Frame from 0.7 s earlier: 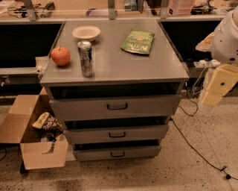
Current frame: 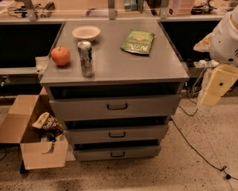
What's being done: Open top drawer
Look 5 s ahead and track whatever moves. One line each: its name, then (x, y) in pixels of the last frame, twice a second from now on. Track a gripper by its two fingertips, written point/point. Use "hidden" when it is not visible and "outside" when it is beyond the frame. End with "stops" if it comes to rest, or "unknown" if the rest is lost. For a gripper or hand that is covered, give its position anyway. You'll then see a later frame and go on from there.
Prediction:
gray drawer with black handle: (116, 103) (116, 103) (116, 103) (116, 103) (116, 103) (116, 103) (116, 103) (116, 103) (116, 105) (116, 110) (117, 113)
robot gripper with yellow fingers: (203, 109)/(194, 48) (187, 127)/(174, 69) (171, 145)/(156, 93) (166, 151)/(151, 103) (161, 147)/(146, 102) (154, 137)/(140, 95) (147, 128)/(134, 89) (143, 124)/(134, 91) (141, 117)/(137, 97) (142, 115)/(141, 105) (143, 121)/(142, 110)

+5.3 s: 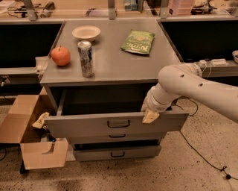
gray drawer with black handle: (117, 114) (117, 113) (116, 112) (116, 111) (116, 111) (116, 112) (117, 115) (117, 121) (118, 123) stops
robot gripper with yellow fingers: (143, 122)/(142, 112) (143, 121)/(142, 110) (144, 120)/(142, 104) (147, 127)/(143, 102) (151, 134)/(143, 101) (154, 138)/(145, 103) (153, 136)/(147, 113) (155, 140)/(151, 124) (155, 141)/(153, 126) (156, 142)/(153, 128) (157, 144)/(153, 129)

